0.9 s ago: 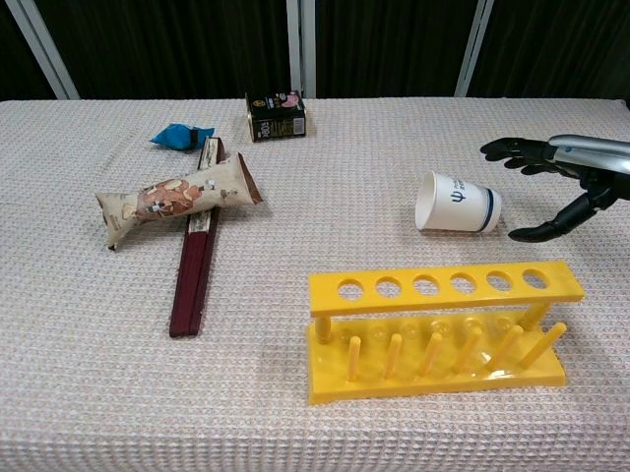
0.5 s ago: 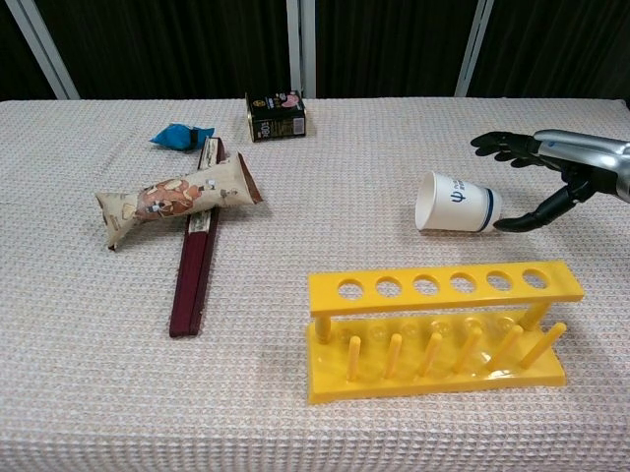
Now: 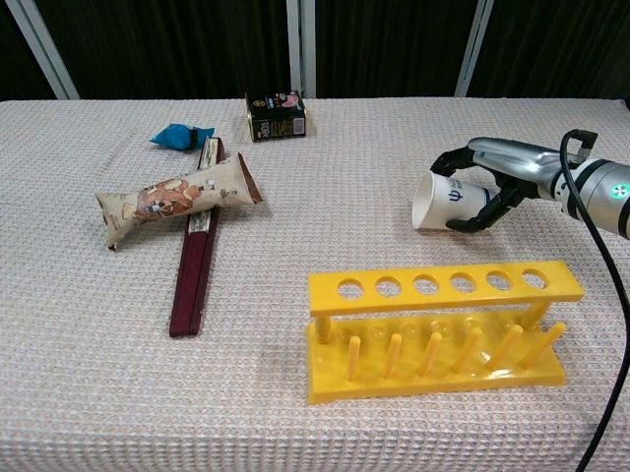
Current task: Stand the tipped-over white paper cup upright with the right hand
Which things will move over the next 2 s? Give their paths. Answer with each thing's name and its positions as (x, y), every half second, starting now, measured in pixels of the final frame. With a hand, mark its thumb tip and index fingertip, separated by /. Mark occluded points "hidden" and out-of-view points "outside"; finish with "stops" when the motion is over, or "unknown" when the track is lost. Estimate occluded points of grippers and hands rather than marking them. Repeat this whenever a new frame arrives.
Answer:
white paper cup: (454, 203) (470, 153) (452, 163) stops
right robot hand: (448, 224)/(433, 171) (474, 177)/(438, 135) (463, 174)/(425, 162) (491, 150)/(418, 104) outside

